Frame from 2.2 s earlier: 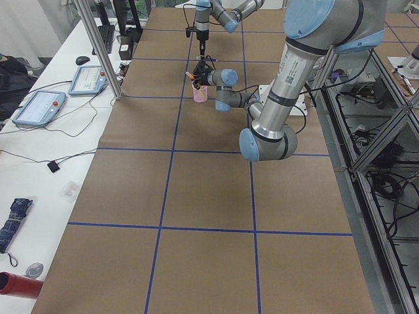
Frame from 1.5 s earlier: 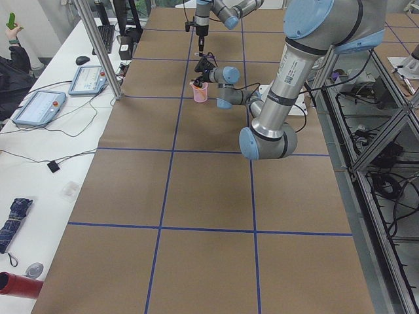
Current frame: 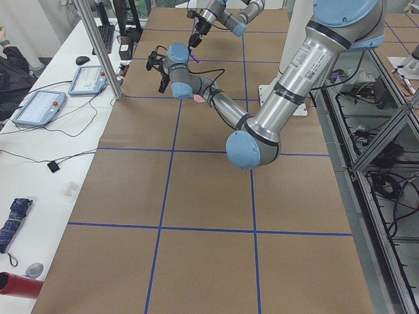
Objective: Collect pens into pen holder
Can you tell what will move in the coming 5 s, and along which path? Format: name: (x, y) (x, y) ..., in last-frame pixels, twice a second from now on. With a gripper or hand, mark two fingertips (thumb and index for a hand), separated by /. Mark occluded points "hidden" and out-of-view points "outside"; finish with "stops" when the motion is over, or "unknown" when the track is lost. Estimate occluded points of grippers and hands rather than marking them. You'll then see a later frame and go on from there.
purple pen: (193, 57) (195, 67) (196, 73) (198, 77) (199, 82) (200, 88) stops
green handheld tool: hidden hidden hidden hidden hidden (8, 61) (7, 60) (5, 57) (3, 55) (2, 53) (1, 52)
human hand: (2, 31)/(5, 27) outside outside outside outside (7, 60)/(10, 60) outside outside outside outside outside
robot's left gripper: (162, 90)/(168, 75) (159, 100)/(165, 85) (158, 102)/(164, 87) (158, 105)/(164, 90) (158, 106)/(164, 91) (157, 107)/(163, 92) (148, 109)/(155, 94) (136, 127)/(143, 110) (133, 174)/(144, 156) (147, 212)/(159, 193) (162, 228)/(172, 207)
robot's right gripper: (187, 53)/(186, 53) (191, 66)/(190, 66) (193, 72)/(192, 71) (194, 75)/(193, 74) (194, 79)/(193, 78) (196, 80)/(192, 76) (197, 73)/(193, 70) (192, 47)/(192, 43) (190, 30)/(192, 25) (196, 28)/(197, 22) (195, 20)/(196, 14)

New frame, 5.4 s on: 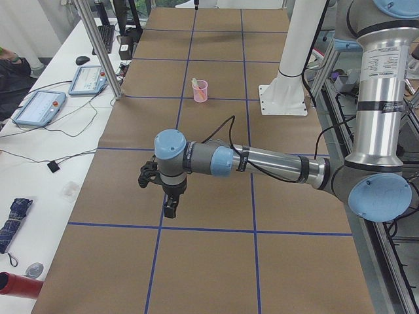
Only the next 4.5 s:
green handheld tool: (1, 50) (1, 52) (2, 53) (2, 54) (3, 52) (4, 50) (6, 46) (7, 41) (8, 37) (8, 36)
human hand: (3, 53)/(1, 50) (3, 54)/(2, 50) (4, 55)/(2, 51) (4, 55)/(3, 51) (5, 54)/(5, 50) (6, 53)/(7, 49) (6, 51)/(9, 46) (7, 47)/(11, 42) (7, 43)/(13, 39) (5, 40)/(10, 37)
robot's left gripper: (173, 216)/(181, 195) (176, 215)/(183, 194) (176, 216)/(184, 195) (177, 217)/(184, 195) (178, 221)/(185, 199) (181, 228)/(188, 206) (182, 232)/(188, 209) stops
robot's right gripper: (197, 12)/(198, 7) (202, 7)/(203, 2) (208, 8)/(209, 3) stops

